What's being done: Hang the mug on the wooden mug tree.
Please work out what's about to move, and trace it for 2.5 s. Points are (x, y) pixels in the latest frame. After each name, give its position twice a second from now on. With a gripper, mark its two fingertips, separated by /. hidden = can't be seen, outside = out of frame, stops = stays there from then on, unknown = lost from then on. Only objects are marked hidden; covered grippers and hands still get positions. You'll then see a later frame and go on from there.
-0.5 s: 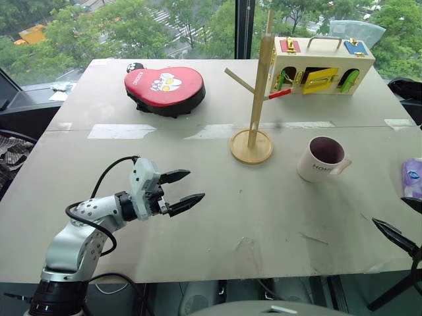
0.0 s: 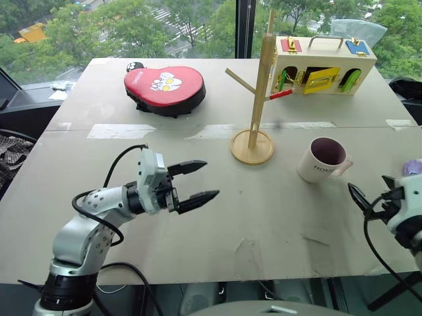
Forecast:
pale pink mug: (322, 159) (322, 159) (322, 159) (309, 128) (294, 109) (272, 120)
left gripper: (208, 163)/(220, 192) (220, 177)/(226, 214) (223, 178)/(232, 218) (194, 155)/(209, 189) (196, 159)/(212, 192) (191, 161)/(209, 193)
right gripper: (348, 183)/(382, 176) (332, 171)/(365, 166) (336, 165)/(344, 160) (324, 113)/(326, 108) (302, 86)/(303, 81) (280, 111)/(275, 95)

